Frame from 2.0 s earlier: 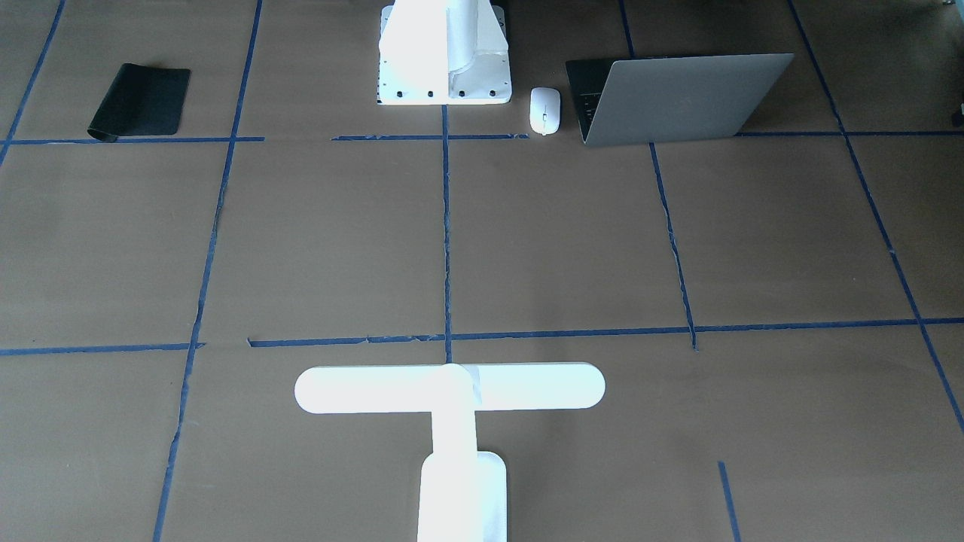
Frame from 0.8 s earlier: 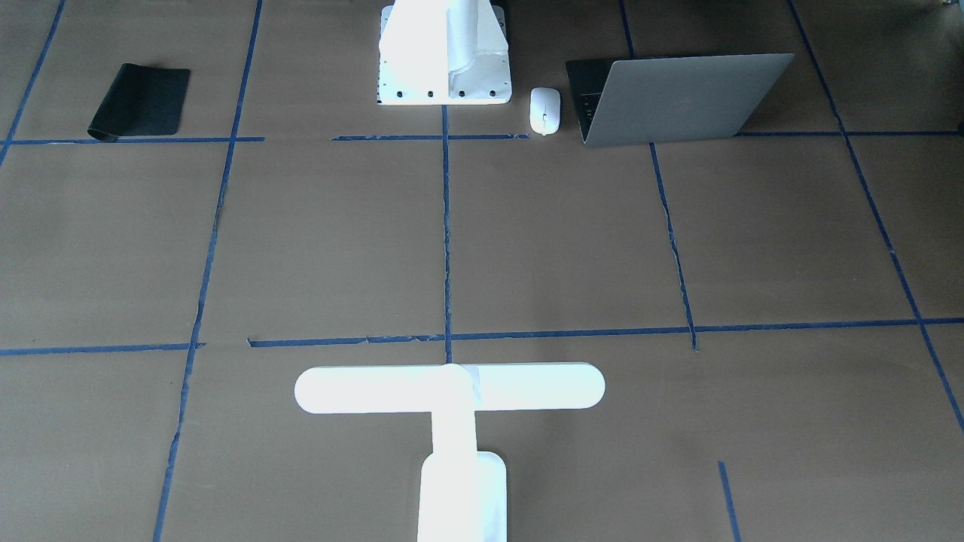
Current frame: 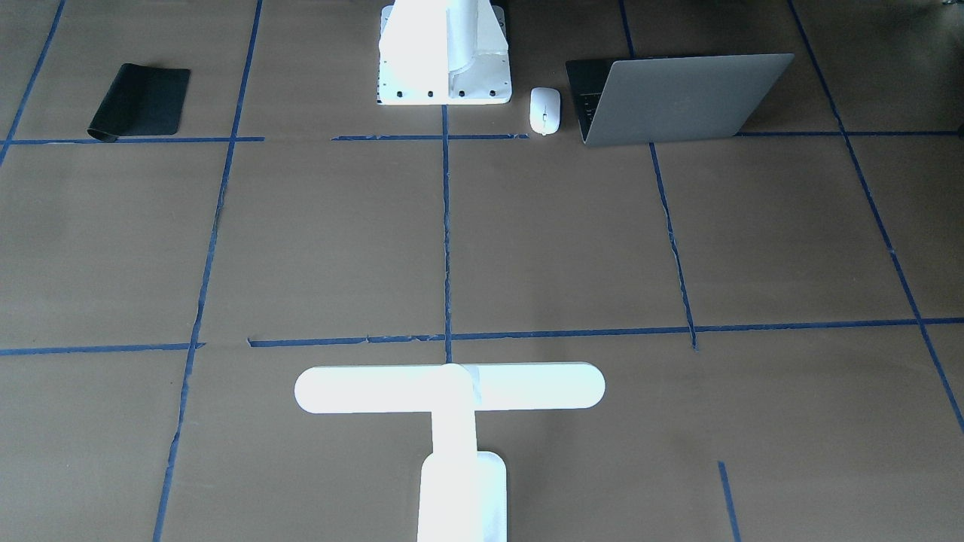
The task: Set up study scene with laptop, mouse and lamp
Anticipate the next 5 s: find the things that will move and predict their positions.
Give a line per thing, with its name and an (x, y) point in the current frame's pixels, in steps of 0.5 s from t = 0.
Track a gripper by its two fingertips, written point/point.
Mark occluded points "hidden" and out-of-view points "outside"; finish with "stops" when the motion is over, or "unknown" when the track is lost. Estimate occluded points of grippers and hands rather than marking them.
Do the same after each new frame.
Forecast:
grey laptop: (672, 99) (672, 99) (672, 99) (672, 99) (672, 99) (672, 99) (672, 99) (670, 102) (669, 105) (661, 138) (654, 171)
robot's left gripper: outside/(962, 136) outside/(923, 138) (859, 140)/(806, 98) (755, 104)/(724, 54) (721, 93)/(704, 43) (709, 91)/(695, 45) (699, 87)/(691, 58) (696, 78)/(696, 75) (708, 87)/(707, 84) (718, 105)/(717, 102) (694, 133)/(693, 131)

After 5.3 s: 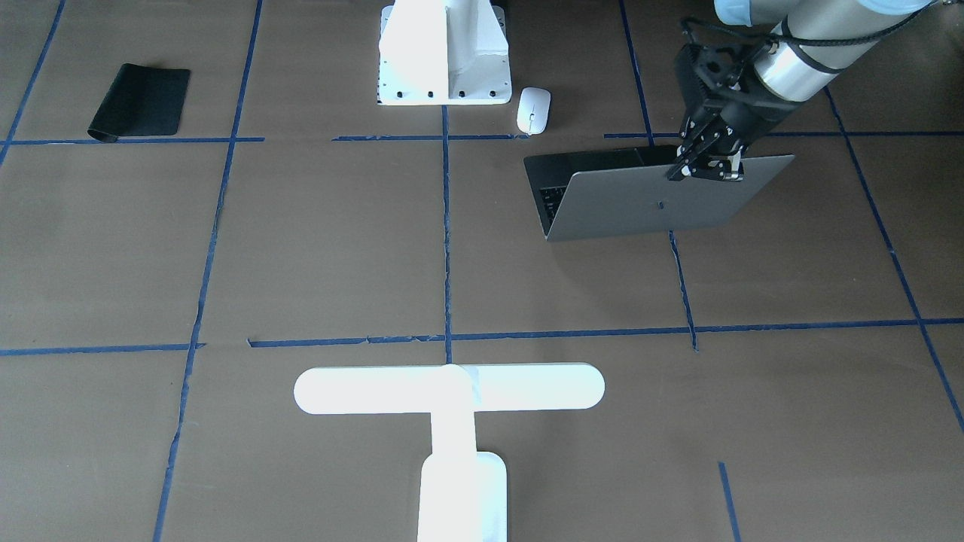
grey laptop: (649, 193) (606, 238) (562, 283) (529, 315) (516, 320) (503, 325) stops
robot's left gripper: (671, 178)/(670, 175) (622, 234)/(621, 231) (565, 279)/(564, 276) (515, 328)/(514, 323) (495, 344)/(494, 329) (500, 350)/(497, 319) (569, 307)/(561, 271) (651, 264)/(632, 212) (730, 221)/(691, 175) (781, 191)/(726, 160) (788, 180)/(731, 151)

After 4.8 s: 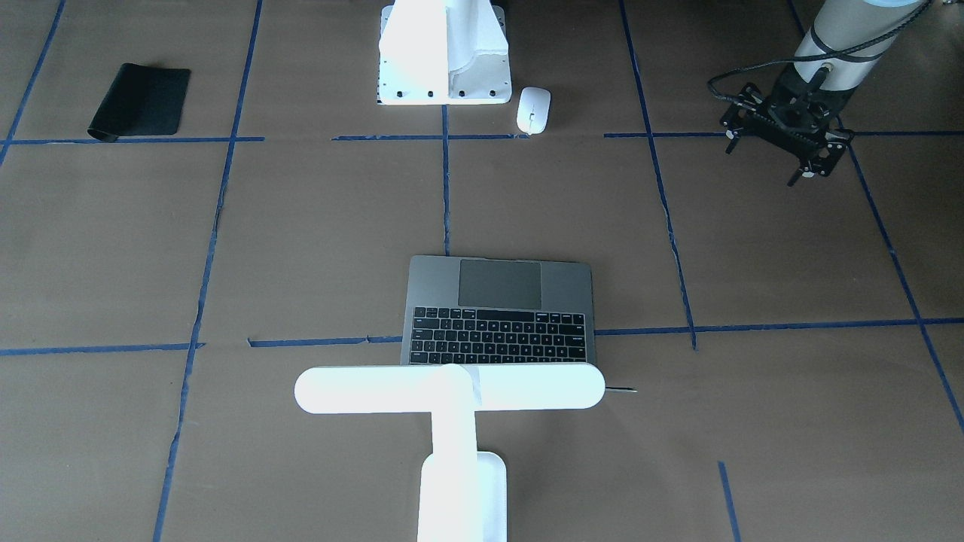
black mouse pad: (142, 101) (142, 101) (142, 101) (142, 101) (143, 100) (148, 98) (152, 106) (175, 137) (206, 177) (246, 223) (301, 280)
robot's right gripper: outside (3, 121)/outside (65, 116)/(20, 122) (101, 124)/(58, 126) (104, 124)/(76, 125) (96, 124)/(89, 125) (99, 122)/(98, 122) (112, 148)/(111, 148) (146, 193)/(146, 193) (211, 238)/(210, 238) (265, 300)/(265, 300)

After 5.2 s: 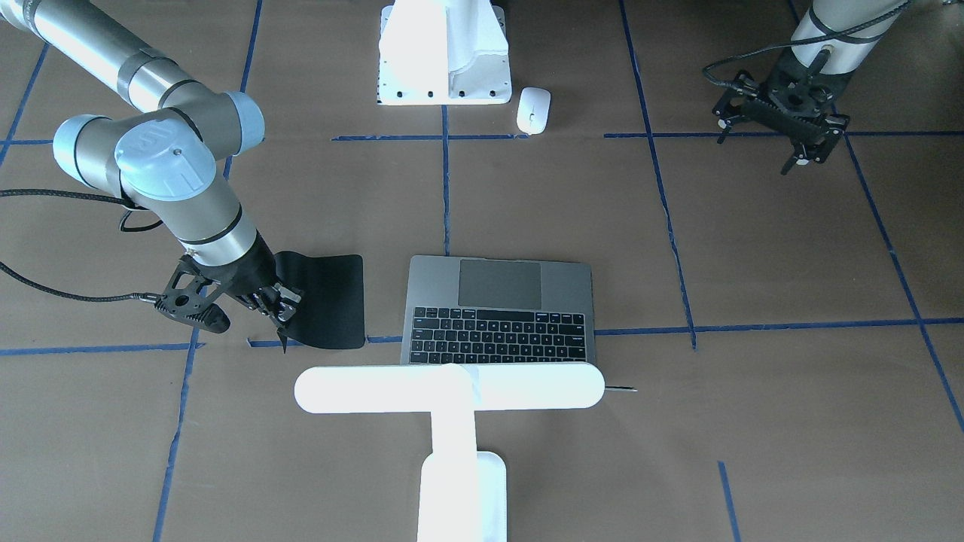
black mouse pad: (319, 300) (316, 316) (312, 333) stops
robot's left gripper: (781, 169)/(723, 141) (776, 167)/(718, 140) (773, 167)/(715, 139) (772, 166)/(714, 139) (760, 159)/(700, 137) (701, 142)/(644, 126) (637, 116)/(585, 106) (599, 93)/(552, 85) (569, 95)/(525, 87) (550, 105)/(508, 96) (551, 108)/(509, 100)
robot's right gripper: (276, 319)/(275, 319) (283, 358)/(282, 358) (270, 367)/(266, 364) (282, 370)/(250, 351) (246, 354)/(196, 334) (185, 306)/(128, 299) (83, 227)/(14, 233) outside outside outside outside

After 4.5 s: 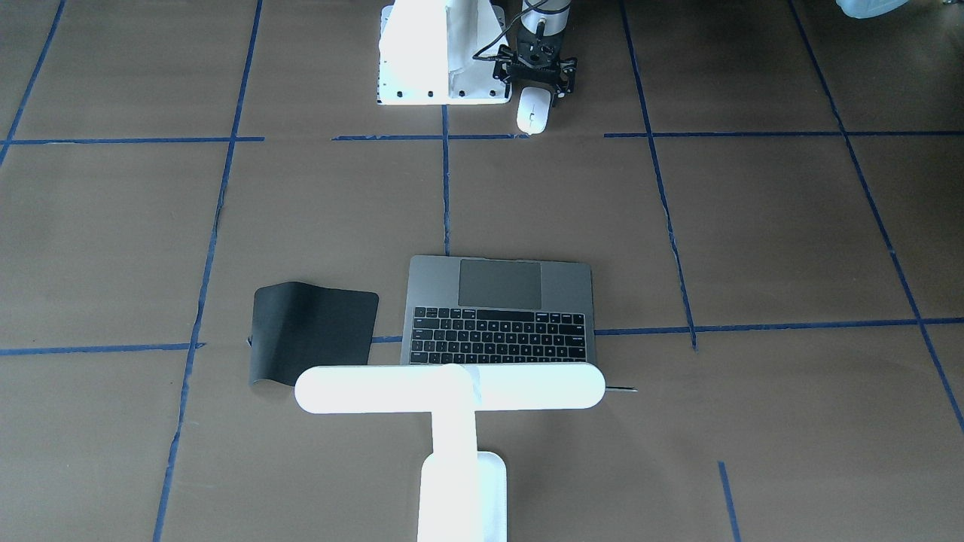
white computer mouse: (533, 110) (533, 110) (531, 113) (528, 117) (525, 122) (491, 150) (441, 190) (392, 230) (357, 266) (323, 301) (308, 307)
robot's left gripper: (550, 105)/(508, 96) (551, 108)/(509, 100) (548, 112)/(515, 106) (545, 113)/(517, 108) (545, 123)/(515, 116) (516, 146)/(484, 139) (471, 185)/(438, 179) (410, 230)/(374, 227) (348, 281)/(311, 279) (333, 306)/(296, 305) (332, 303)/(296, 302)

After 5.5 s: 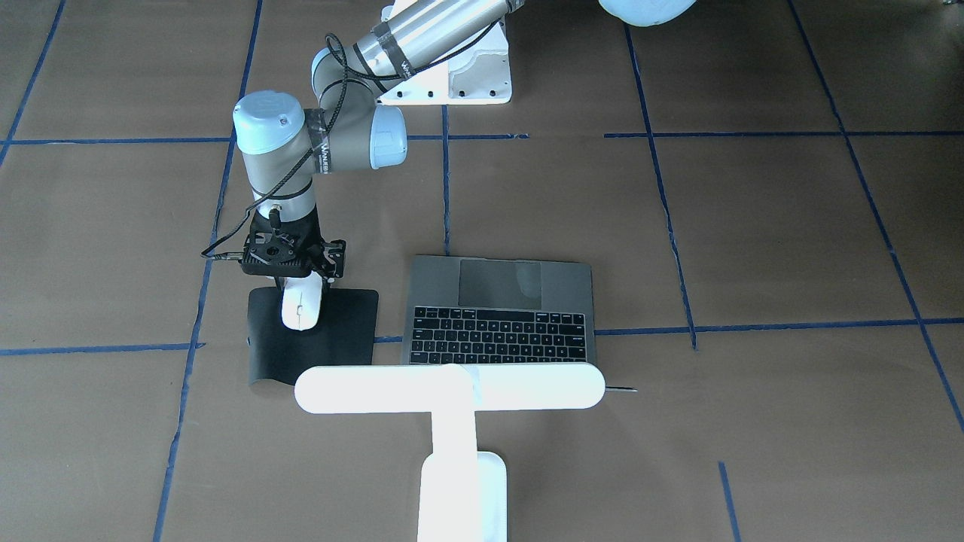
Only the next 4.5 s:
robot's left gripper: (324, 290)/(284, 288) (321, 284)/(265, 279) (312, 283)/(255, 275) (333, 274)/(276, 264) (432, 251)/(379, 235) (550, 228)/(497, 208) (690, 229)/(635, 203) (861, 215)/(800, 196) (955, 181)/(894, 167) outside/(956, 153)

